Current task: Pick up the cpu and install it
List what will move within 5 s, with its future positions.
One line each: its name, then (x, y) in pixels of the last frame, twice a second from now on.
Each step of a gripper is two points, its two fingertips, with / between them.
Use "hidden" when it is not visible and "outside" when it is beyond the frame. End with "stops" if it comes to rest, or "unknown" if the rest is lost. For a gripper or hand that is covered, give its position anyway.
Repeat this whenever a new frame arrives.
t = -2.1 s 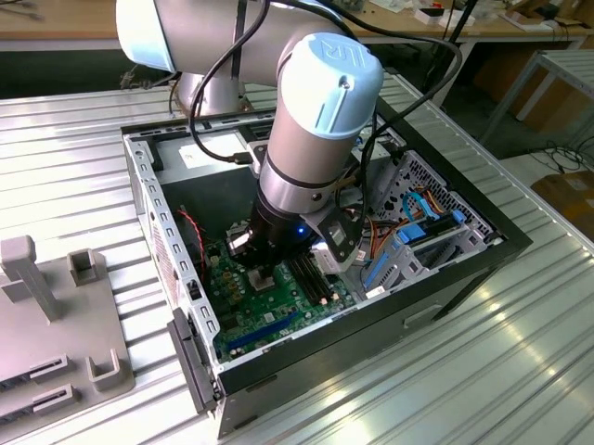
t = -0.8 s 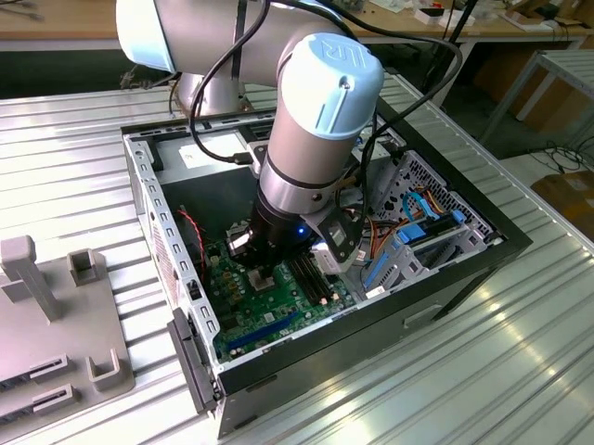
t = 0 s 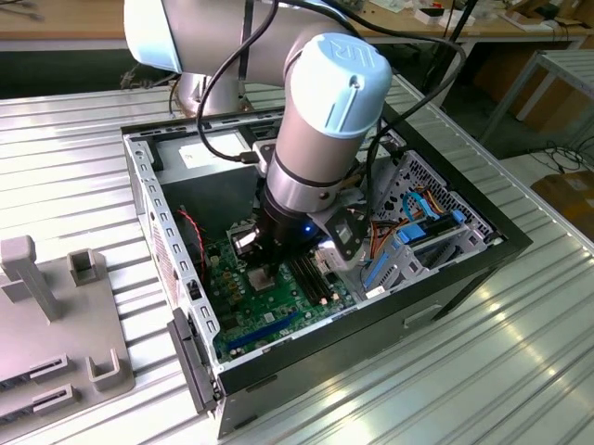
gripper: (269, 271)/(269, 271) (272, 271)/(272, 271) (272, 265)/(272, 265) (273, 260)/(272, 260) (272, 260)/(272, 260) (272, 260)/(272, 260) (273, 260)/(273, 260) (278, 258)/(278, 258) stops

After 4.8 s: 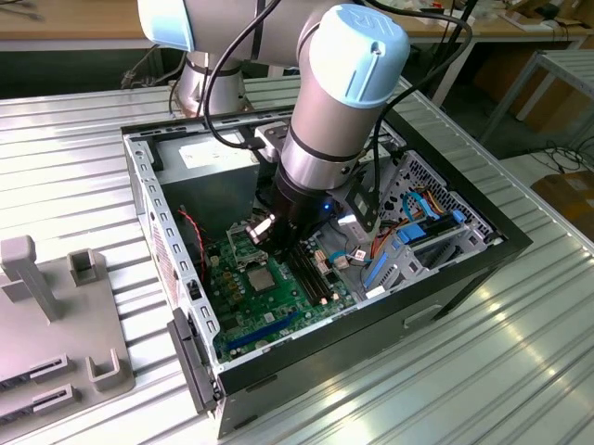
gripper: (280, 258)/(279, 258) (280, 258)/(279, 258) (280, 258)/(280, 258) (284, 256)/(284, 256) (286, 255)/(285, 255) (285, 246)/(285, 246) (283, 241)/(283, 241) (282, 242)/(282, 242) (282, 243)/(282, 244) (285, 240)/(285, 240) (281, 229)/(280, 230)

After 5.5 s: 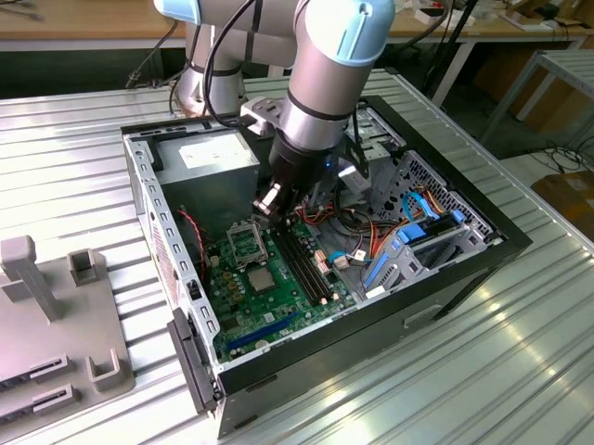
gripper: (277, 226)/(277, 226) (277, 228)/(276, 228) (275, 226)/(275, 227) (273, 224)/(273, 225) (271, 220)/(271, 220) (270, 222)/(270, 222) (268, 225)/(268, 225) stops

